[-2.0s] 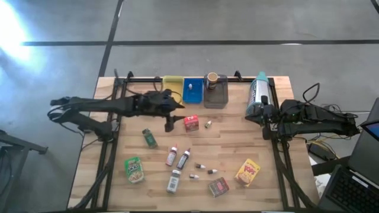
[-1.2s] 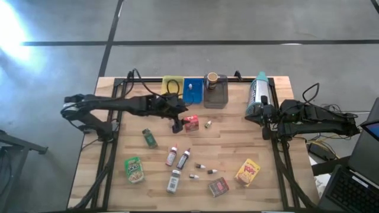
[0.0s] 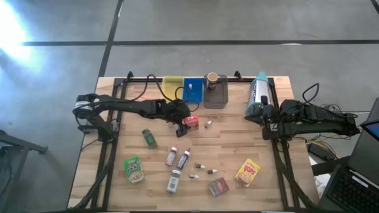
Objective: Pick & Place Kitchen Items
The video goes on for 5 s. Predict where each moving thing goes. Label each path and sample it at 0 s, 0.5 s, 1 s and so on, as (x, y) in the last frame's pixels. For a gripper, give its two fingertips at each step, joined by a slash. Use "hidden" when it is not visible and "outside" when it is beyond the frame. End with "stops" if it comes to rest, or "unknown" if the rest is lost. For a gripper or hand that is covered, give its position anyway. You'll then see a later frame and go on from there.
small red carton: (191, 123) (191, 123) (191, 123) (191, 123) (191, 121) (188, 109) (179, 88) (174, 77) (174, 80) stops
robot's left gripper: (188, 117)/(191, 127) (189, 118)/(191, 127) (189, 119)/(191, 126) (189, 119)/(191, 126) (189, 118)/(189, 124) (186, 104)/(186, 111) (177, 84)/(178, 90) (173, 73)/(173, 79) (172, 77)/(173, 83) stops

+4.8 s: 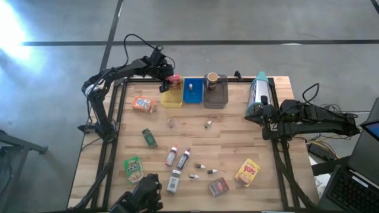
robot's left gripper: (172, 78)/(172, 83) (171, 77)/(172, 83) (170, 71)/(172, 79) (169, 64)/(171, 74) (178, 81)/(178, 92) (183, 95)/(183, 108) (173, 103)/(175, 115) (168, 112)/(170, 123) (165, 116)/(168, 126) (177, 120)/(179, 130) (186, 117)/(190, 127)

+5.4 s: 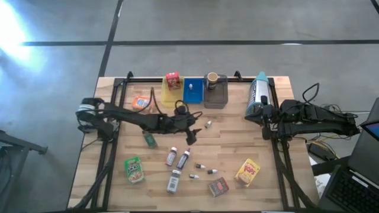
robot's left gripper: (198, 119)/(201, 129) (203, 118)/(208, 126) (205, 115)/(212, 123) (205, 118)/(212, 125) (207, 119)/(212, 125) (206, 121)/(211, 126) (207, 121)/(211, 125) (207, 118)/(210, 122) (207, 115)/(212, 121) (204, 116)/(211, 121) (203, 117)/(210, 121)

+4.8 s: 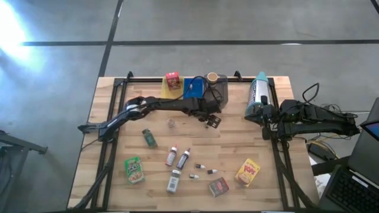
robot's left gripper: (204, 116)/(211, 120) (203, 117)/(210, 120) (202, 118)/(209, 121) (203, 119)/(207, 122) (207, 116)/(208, 122) (206, 114)/(203, 119) (206, 113)/(204, 119) (201, 115)/(201, 120) (189, 110)/(189, 116) (181, 111)/(182, 117) (181, 112)/(182, 118)
robot's right gripper: (244, 118)/(244, 118) (244, 118)/(244, 118) (244, 118)/(244, 118) (244, 118)/(244, 118) (244, 118)/(244, 118) (244, 118)/(244, 118) (244, 118)/(244, 118) (243, 117)/(243, 117) (230, 118)/(230, 118) (215, 122)/(217, 118) (209, 126)/(212, 120)

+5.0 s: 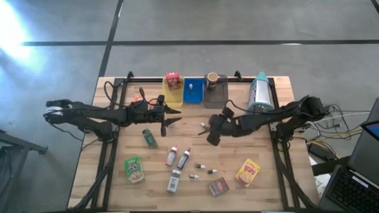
small green dropper bottle with white cap: (204, 125) (204, 125) (204, 125) (204, 125) (204, 125) (204, 125) (204, 125) (204, 118) (215, 111) (221, 116) (221, 120)
robot's left gripper: (181, 112)/(182, 118) (181, 112)/(182, 118) (181, 112)/(182, 118) (181, 112)/(182, 118) (181, 112)/(181, 118) (181, 112)/(181, 118) (181, 112)/(181, 118) (181, 112)/(182, 117) (186, 104)/(187, 110) (205, 110)/(205, 119) (216, 110)/(215, 122)
robot's right gripper: (209, 126)/(212, 120) (208, 129)/(212, 123) (206, 130)/(212, 123) (204, 132)/(209, 125) (204, 130)/(208, 125) (205, 129)/(207, 126) (205, 128)/(207, 126) (203, 122)/(205, 120) (217, 109)/(218, 106) (222, 122)/(222, 119) (222, 123)/(222, 120)

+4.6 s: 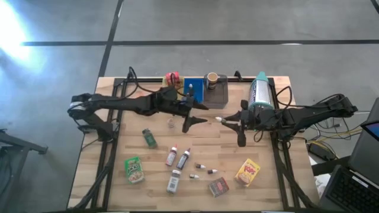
small green dropper bottle with white cap: (221, 120) (221, 120) (221, 120) (221, 119) (221, 119) (221, 119) (220, 120) (211, 108) (197, 80) hidden hidden
robot's left gripper: (209, 108)/(208, 120) (219, 110)/(217, 122) (221, 111)/(219, 123) (221, 114)/(219, 122) (220, 116)/(220, 120) (220, 116)/(220, 119) (219, 117)/(218, 120) (211, 106)/(210, 109) (196, 77)/(197, 80) (192, 73)/(192, 76) (193, 81)/(194, 83)
robot's right gripper: (222, 123)/(222, 120) (222, 123)/(222, 120) (222, 123)/(222, 120) (222, 122)/(222, 120) (222, 122)/(222, 120) (222, 124)/(223, 119) (227, 125)/(229, 116) (233, 126)/(235, 118) (233, 126)/(235, 119) (233, 123)/(236, 116) (233, 122)/(236, 116)

